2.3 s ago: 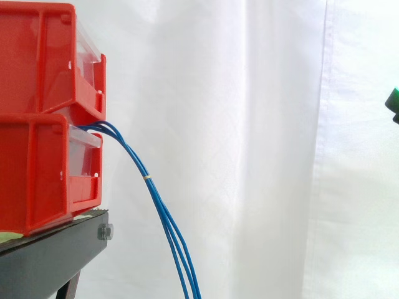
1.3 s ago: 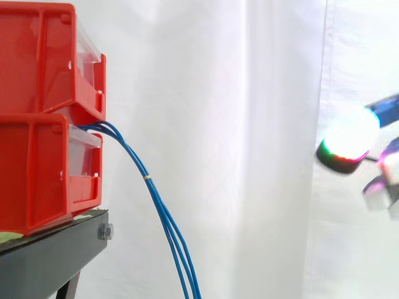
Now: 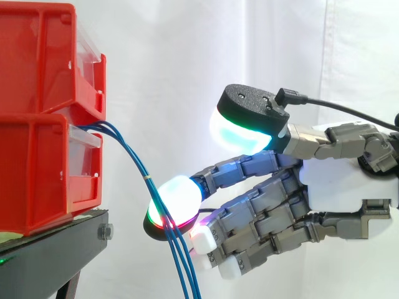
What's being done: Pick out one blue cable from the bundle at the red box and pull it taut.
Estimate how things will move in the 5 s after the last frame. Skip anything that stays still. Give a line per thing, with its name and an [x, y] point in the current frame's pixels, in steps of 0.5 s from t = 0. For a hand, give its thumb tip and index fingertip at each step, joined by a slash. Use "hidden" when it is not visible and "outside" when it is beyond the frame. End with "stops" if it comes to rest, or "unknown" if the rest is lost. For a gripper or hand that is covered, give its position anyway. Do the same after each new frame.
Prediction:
blue cable: [156, 191] [156, 191] [156, 191] [159, 190] [172, 189] [183, 186] [185, 183] [188, 179] [193, 172] [198, 167] [202, 164]
blue cable: [153, 192] [153, 192] [153, 192] [156, 192] [168, 190] [179, 187] [180, 184] [182, 180] [187, 174] [193, 170] [198, 167]
blue cable: [155, 192] [155, 192] [155, 192] [158, 192] [170, 190] [181, 187] [183, 184] [185, 179] [189, 173] [196, 168] [200, 166]
robot hand: [221, 134]/[168, 191] [192, 156]/[128, 216] [181, 155]/[119, 207] [172, 158]/[119, 199] [169, 164]/[134, 188] [173, 153]/[146, 180] [172, 138]/[146, 174] [162, 141]/[144, 161] [166, 132]/[147, 152] [173, 117]/[153, 147] [176, 108]/[158, 145]

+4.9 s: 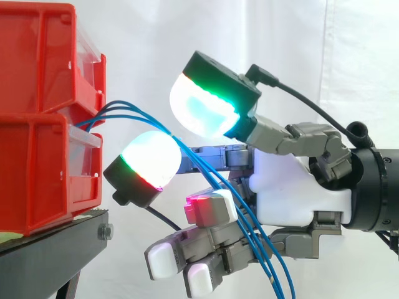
blue cable: [203, 163] [198, 172] [198, 186] [198, 178] [197, 174] [196, 175] [202, 173] [208, 168] [210, 166] [209, 167] [208, 168]
blue cable: [198, 166] [196, 174] [196, 187] [197, 180] [196, 176] [195, 176] [200, 174] [204, 169] [207, 168] [210, 169] [211, 172]
blue cable: [201, 164] [198, 174] [198, 187] [199, 179] [198, 175] [197, 176] [202, 173] [207, 169] [209, 167] [211, 169] [213, 171]
robot hand: [179, 106]/[157, 143] [174, 126]/[163, 158] [180, 161]/[173, 182] [181, 152]/[173, 169] [181, 136]/[168, 165] [178, 137]/[166, 165] [179, 139]/[172, 159] [191, 152]/[177, 152] [195, 147]/[175, 152] [188, 130]/[172, 155] [178, 130]/[172, 154]

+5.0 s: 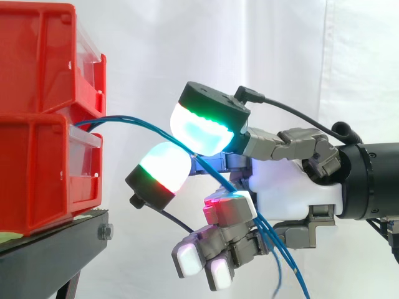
blue cable: [208, 168] [209, 168] [208, 163] [207, 163] [207, 163] [208, 164] [209, 163] [209, 163] [210, 162] [214, 161] [215, 161]
blue cable: [211, 172] [211, 171] [209, 166] [208, 165] [207, 166] [206, 166] [207, 165] [209, 164] stops
blue cable: [213, 171] [212, 170] [211, 165] [209, 165] [209, 165] [208, 166] [209, 165] [211, 164] [210, 163] [213, 162] [214, 162]
robot hand: [178, 130]/[172, 154] [178, 131]/[171, 151] [181, 124]/[170, 142] [185, 115]/[167, 145] [186, 121]/[169, 147] [186, 130]/[173, 149] [184, 129]/[174, 148] [181, 125]/[174, 148] [183, 126]/[177, 147] [188, 128]/[180, 145] [190, 128]/[180, 144]

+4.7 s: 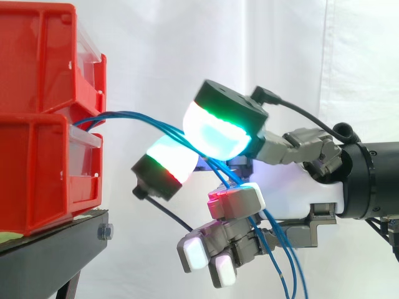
blue cable: [216, 161] [215, 161] [214, 161] [214, 160] [215, 156] [219, 149] [225, 144] [223, 137] [223, 132] [222, 138] [217, 149]
blue cable: [210, 164] [210, 163] [210, 163] [209, 162] [209, 165] [207, 165] [206, 162] [203, 158] [205, 159] [212, 160] [216, 159]
blue cable: [214, 162] [214, 162] [213, 161] [213, 161] [214, 164] [218, 171] [230, 179] [222, 178] [218, 168] [221, 160] [220, 157]
robot hand: [191, 130]/[181, 144] [190, 127]/[179, 144] [190, 123]/[177, 144] [189, 120]/[175, 144] [192, 132]/[182, 142] [198, 144]/[188, 136] [206, 151]/[191, 130] [207, 151]/[192, 124] [204, 135]/[189, 121] [200, 115]/[183, 126] [197, 97]/[177, 132]

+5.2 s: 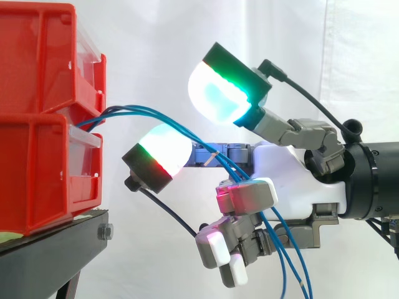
blue cable: [216, 153] [217, 153] [219, 150] [225, 135] [228, 135] [228, 138] [218, 128] [222, 130] [208, 138] [214, 143] [233, 145]
blue cable: [218, 158] [215, 158] [213, 158] [208, 158] [182, 176] [130, 203] [68, 206] [64, 206] [65, 207] [64, 209] [62, 212]
blue cable: [220, 156] [218, 155] [218, 157] [225, 167] [214, 165] [188, 163] [72, 201] [69, 202] [70, 202] [73, 205] [76, 208]
robot hand: [196, 90]/[174, 134] [194, 108]/[175, 133] [195, 124]/[178, 130] [208, 137]/[189, 122] [211, 137]/[185, 120] [213, 140]/[178, 119] [190, 92]/[166, 113] [181, 89]/[170, 113] [183, 102]/[172, 120] [212, 121]/[202, 136] [258, 143]/[250, 158]

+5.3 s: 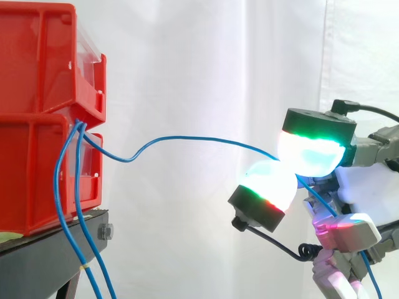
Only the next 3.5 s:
blue cable: [244, 146] [237, 118] [235, 110] stops
blue cable: [61, 214] [54, 209] stops
blue cable: [79, 211] [70, 208] stops
robot hand: [286, 156]/[279, 171] [273, 126]/[264, 139] [269, 117]/[259, 130] stops

